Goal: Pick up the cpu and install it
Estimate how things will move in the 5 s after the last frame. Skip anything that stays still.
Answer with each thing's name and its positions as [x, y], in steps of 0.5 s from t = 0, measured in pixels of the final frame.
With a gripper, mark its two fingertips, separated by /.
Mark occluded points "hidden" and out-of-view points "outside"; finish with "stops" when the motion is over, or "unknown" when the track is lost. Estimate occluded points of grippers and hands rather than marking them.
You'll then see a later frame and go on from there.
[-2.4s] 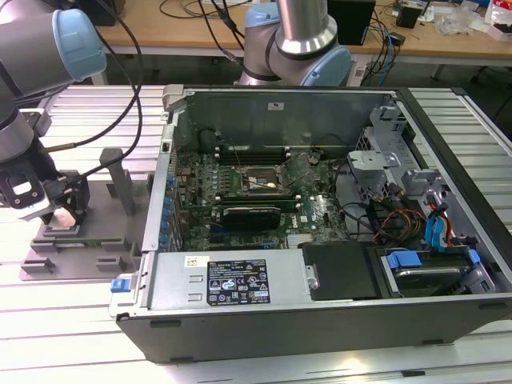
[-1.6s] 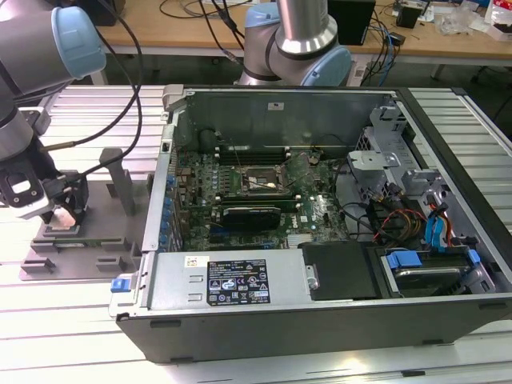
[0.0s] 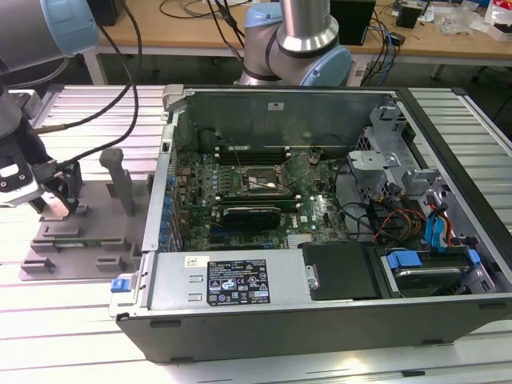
square silver CPU chip: [55, 206] [51, 200] [43, 189] [39, 185] [38, 183] [32, 177] [25, 166] [18, 154] [13, 143] [9, 132] [5, 121]
gripper: [79, 212]/[52, 213] [76, 207]/[49, 208] [67, 194]/[39, 195] [65, 191]/[36, 192] [65, 190]/[36, 192] [60, 182]/[30, 184] [52, 170]/[21, 172] [46, 159]/[13, 161] [36, 144]/[2, 146] [26, 128]/outside [21, 120]/outside

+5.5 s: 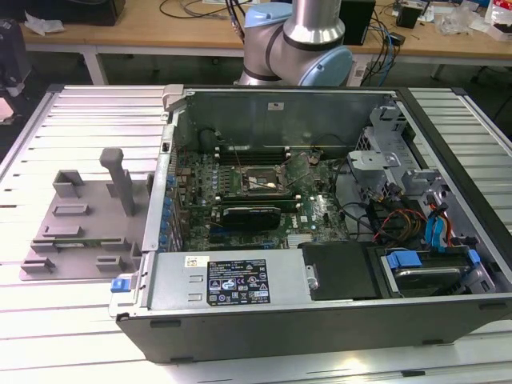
square silver CPU chip: [1, 110] [5, 110] [10, 110] [15, 110] [22, 110] [30, 110] [39, 110] [49, 110] [61, 110] [76, 110] [89, 110]
gripper: [28, 120]/outside [38, 119]/[1, 121] [44, 119]/[8, 121] [49, 119]/[13, 121] [53, 119]/[16, 121] [60, 119]/[23, 120] [68, 119]/[32, 120] [77, 119]/[41, 120] [89, 118]/[53, 120] [105, 118]/[69, 120] [115, 118]/[79, 120]

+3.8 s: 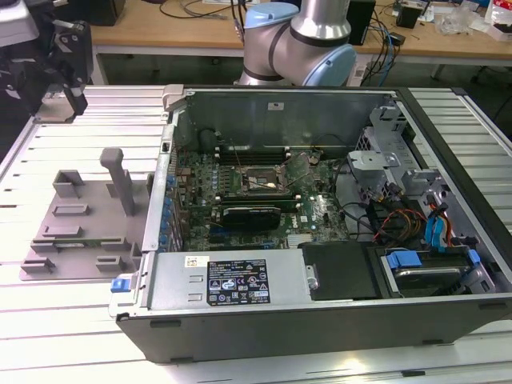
square silver CPU chip: [55, 110] [70, 110] [84, 110] [94, 110] [117, 110] [133, 110] [147, 110] [162, 109] [177, 109] [189, 109] [201, 109]
gripper: [85, 119]/[49, 120] [97, 118]/[61, 120] [112, 118]/[76, 120] [122, 118]/[86, 119] [141, 118]/[105, 119] [156, 117]/[121, 119] [171, 117]/[136, 119] [184, 117]/[150, 118] [198, 117]/[164, 118] [213, 116]/[178, 118] [227, 116]/[193, 118]

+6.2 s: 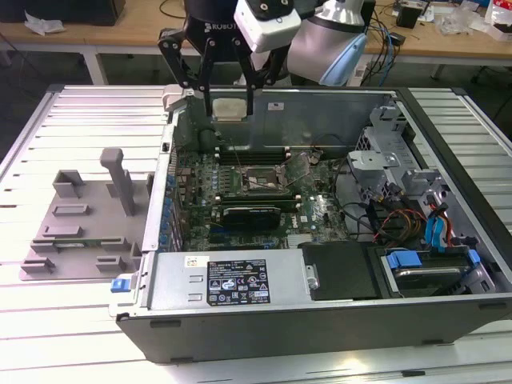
square silver CPU chip: [230, 110] [236, 115] [242, 120] [250, 127] [259, 132] [267, 135] [275, 139] [279, 142] [283, 145] [282, 148] [280, 151]
gripper: [248, 116]/[214, 117] [252, 119]/[218, 120] [260, 125]/[227, 127] [267, 133]/[235, 134] [274, 136]/[243, 138] [282, 139]/[251, 141] [290, 143]/[259, 144] [296, 146]/[266, 147] [299, 148]/[269, 150] [297, 152]/[268, 153] [293, 153]/[266, 154]

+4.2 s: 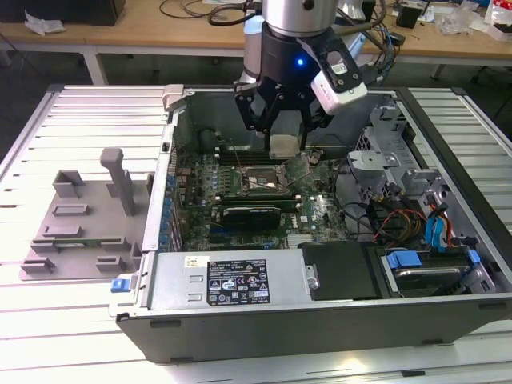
square silver CPU chip: [284, 146] [281, 149] [278, 152] [276, 155] [274, 155] [271, 153] stops
gripper: [298, 149]/[269, 151] [295, 152]/[267, 154] [292, 154]/[264, 156] [290, 158]/[263, 159] [287, 159]/[261, 161] [284, 155]/[259, 156] [283, 151]/[257, 152] stops

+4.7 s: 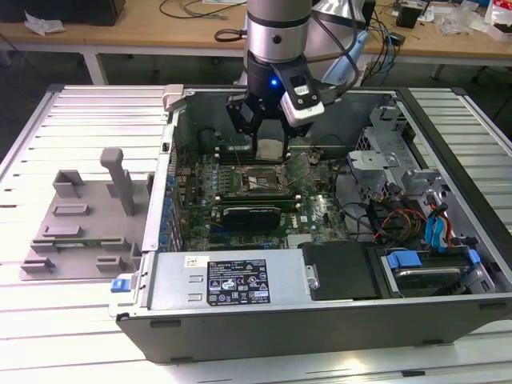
gripper: [283, 153]/[258, 152] [283, 154]/[258, 151] [283, 156]/[259, 151] [283, 158]/[259, 150] [282, 160]/[260, 150] [282, 161]/[261, 150] [280, 163]/[262, 150] [278, 166]/[264, 151] [276, 167]/[265, 151] stops

